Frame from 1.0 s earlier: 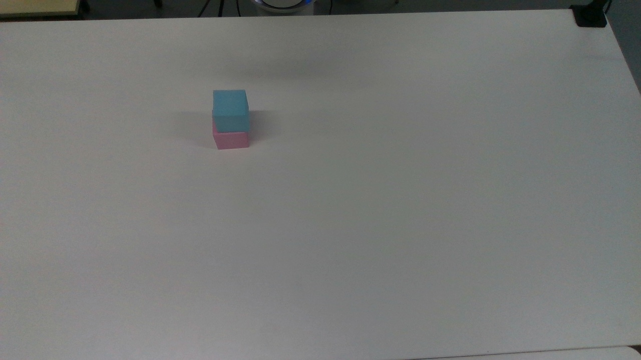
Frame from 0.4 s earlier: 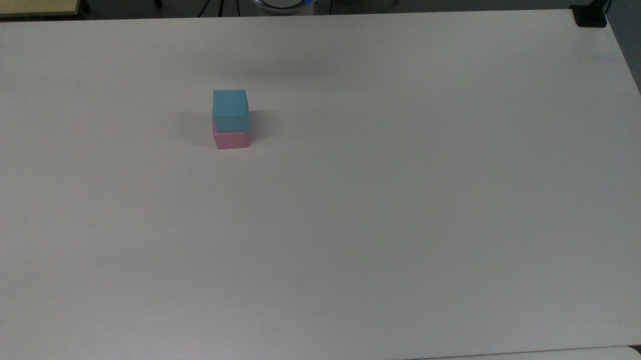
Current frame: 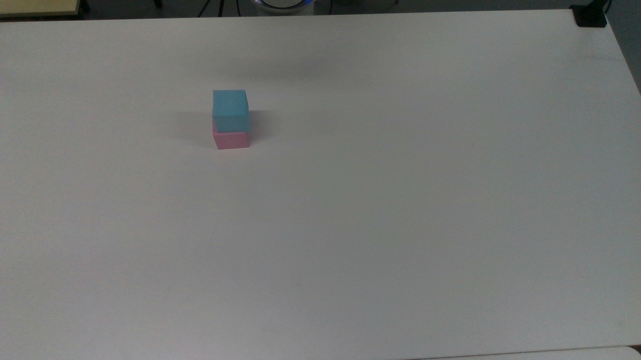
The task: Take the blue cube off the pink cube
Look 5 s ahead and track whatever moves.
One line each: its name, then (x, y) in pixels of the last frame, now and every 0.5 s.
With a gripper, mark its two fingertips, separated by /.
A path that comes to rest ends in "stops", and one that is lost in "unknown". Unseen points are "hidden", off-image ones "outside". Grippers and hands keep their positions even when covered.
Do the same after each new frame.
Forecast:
blue cube: (230, 111) (230, 111) (230, 111) (230, 111) (230, 111) (230, 111) (230, 111) (229, 114) (269, 121) (302, 148) (319, 155)
gripper: outside outside (157, 2)/outside (182, 51)/(231, 46) (210, 89)/(256, 85) (210, 107)/(256, 107) (206, 110)/(250, 114) (214, 115)/(244, 119) (251, 120)/(281, 124) (288, 148)/(317, 152) (306, 157)/(334, 159)

